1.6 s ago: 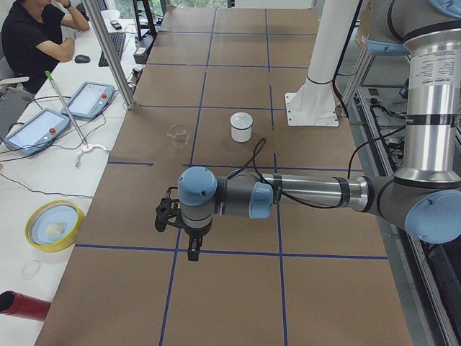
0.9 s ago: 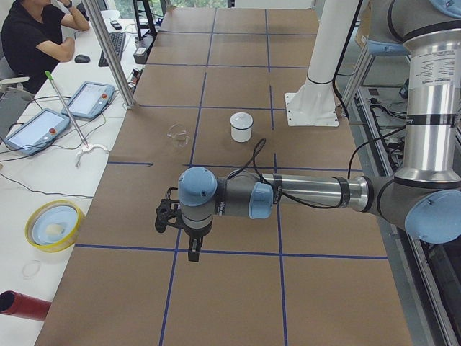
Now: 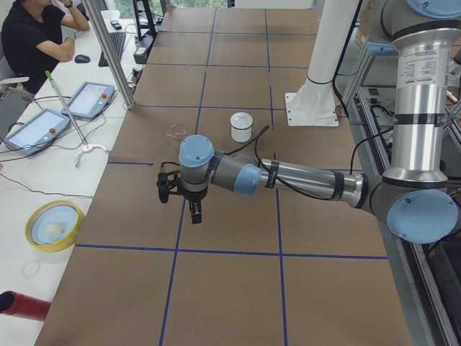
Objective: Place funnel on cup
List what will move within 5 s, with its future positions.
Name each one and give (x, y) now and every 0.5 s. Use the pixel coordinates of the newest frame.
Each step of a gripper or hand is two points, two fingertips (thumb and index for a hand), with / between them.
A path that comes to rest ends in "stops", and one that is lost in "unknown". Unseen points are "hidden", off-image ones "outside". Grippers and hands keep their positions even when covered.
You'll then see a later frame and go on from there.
white round lid: (241, 120) (241, 120) (241, 120) (241, 120) (241, 120) (241, 120) (241, 120) (241, 119) (240, 118) (228, 111) (232, 126)
human hand on the right: (58, 1)/(55, 0) (58, 1)/(54, 0) (57, 1)/(54, 0) (57, 1)/(53, 0) (57, 2)/(53, 0) (56, 2)/(52, 1) (56, 3)/(52, 1) (54, 4)/(49, 2) (52, 5)/(47, 3) stops
robot's left gripper: (195, 219)/(193, 196) (207, 172)/(201, 153) (221, 136)/(211, 122) (234, 121)/(224, 110) (243, 122)/(233, 111) (245, 123)/(235, 114) (248, 123)/(238, 114) (246, 120)/(241, 114) (244, 117)/(240, 113) (232, 109)/(228, 105) (233, 131)/(229, 127)

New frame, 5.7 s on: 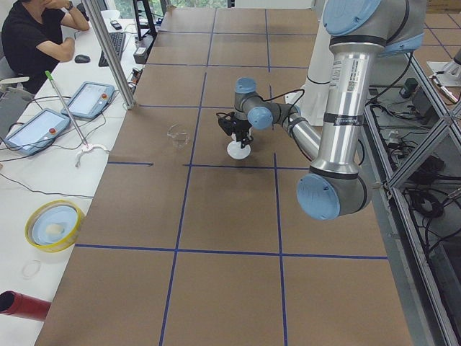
white round lid: (238, 149) (246, 153) (252, 155) stops
human hand on the right: (50, 7)/(45, 5) (53, 7)/(48, 4) (56, 6)/(51, 3) (59, 4)/(55, 2) (55, 2)/(51, 1) (55, 2)/(51, 1) (55, 2)/(51, 1) (57, 9)/(54, 9) (60, 30)/(63, 33) outside outside
robot's left gripper: (243, 148)/(239, 144) (254, 150)/(250, 146) (257, 153)/(252, 148) (258, 155)/(248, 144) (235, 145)/(224, 132) (208, 137)/(195, 123) (185, 136)/(173, 122) (183, 132)/(171, 119) (181, 132)/(171, 120) (177, 133)/(169, 124) (175, 134)/(169, 127)

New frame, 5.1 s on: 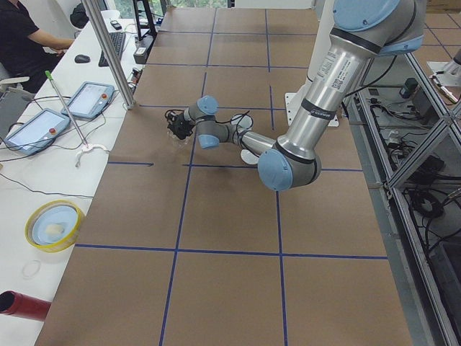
clear glass funnel: (179, 135) (178, 134) (175, 129) (181, 123) (202, 117) (223, 110) (239, 109) (241, 115) (242, 117) stops
human hand on the left: outside outside outside (72, 41)/(75, 40) (72, 39)/(77, 38) (72, 38)/(78, 35) (71, 39)/(76, 37) (71, 42)/(75, 41) (68, 40)/(72, 41) (65, 36)/(69, 39) (63, 34)/(66, 35)
human hand on the right: outside (51, 39)/(55, 41) (61, 38)/(66, 39) (67, 37)/(72, 37) (66, 36)/(71, 36) (64, 36)/(70, 35) (64, 37)/(70, 36) (66, 38)/(72, 39) (65, 40)/(70, 42) (62, 43)/(67, 45) outside
robot's left gripper: (175, 134)/(169, 128) (173, 131)/(170, 128) (170, 127)/(169, 126) (169, 114)/(168, 114) (192, 99)/(191, 99) (216, 101)/(215, 101) (229, 107)/(228, 107) (231, 112)/(231, 112) (234, 116)/(234, 116) (234, 118)/(233, 117) (237, 117)/(230, 115)

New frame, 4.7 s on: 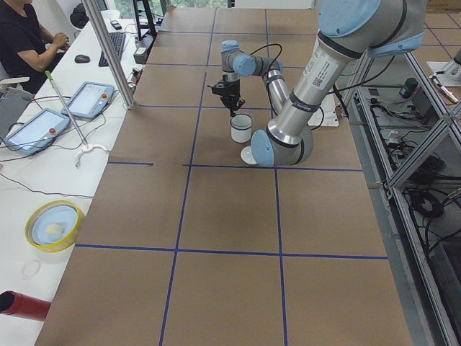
human hand on the left: (63, 35)/(68, 39) (63, 33)/(65, 33) (62, 30)/(62, 28) stops
robot's left gripper: (234, 118)/(233, 117) (238, 116)/(229, 113) (229, 114)/(220, 105) (206, 134)/(204, 120) (184, 189)/(189, 170) (177, 252)/(184, 226) (189, 264)/(196, 237) (196, 258)/(202, 231) (194, 251)/(198, 224) stops

